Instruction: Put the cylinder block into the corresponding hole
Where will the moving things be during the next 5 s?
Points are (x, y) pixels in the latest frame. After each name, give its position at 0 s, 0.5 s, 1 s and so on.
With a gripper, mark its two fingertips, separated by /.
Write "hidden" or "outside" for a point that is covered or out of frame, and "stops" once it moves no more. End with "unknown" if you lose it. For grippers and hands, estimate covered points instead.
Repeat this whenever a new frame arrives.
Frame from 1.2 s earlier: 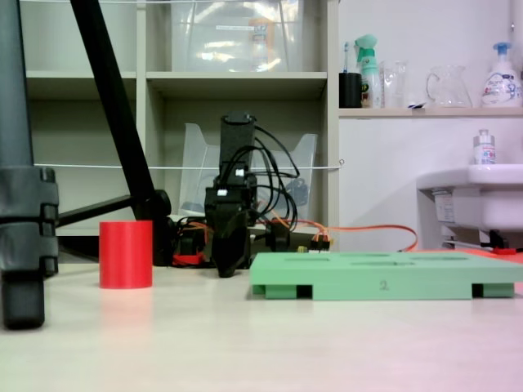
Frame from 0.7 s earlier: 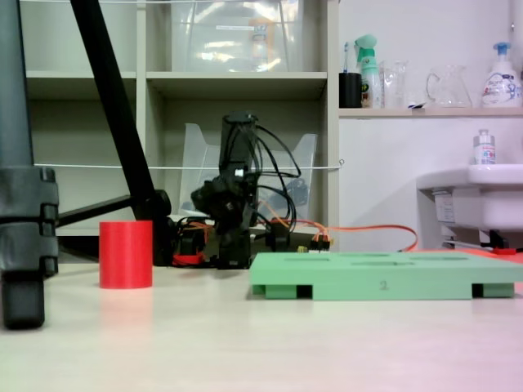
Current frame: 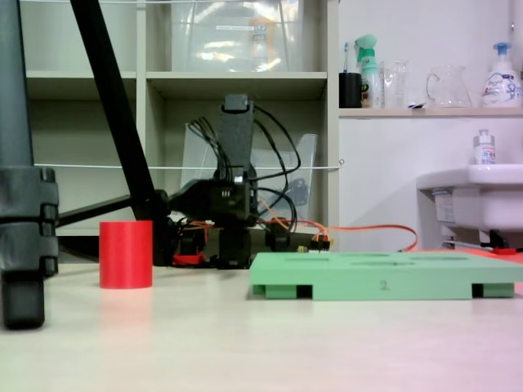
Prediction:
red cylinder block: (126, 254) (126, 254) (151, 243) (228, 209) (304, 176) (357, 190) (357, 227) (366, 247) (363, 250) stops
gripper: (175, 210)/(227, 211) (136, 234)/(189, 235) (93, 232)/(140, 232) (101, 238)/(147, 239) (261, 150)/(307, 151) (351, 178)/(379, 180) (361, 211)/(386, 212) (367, 225)/(391, 225) (338, 197)/(367, 203) (254, 150)/(268, 182) (227, 226)/(230, 256)

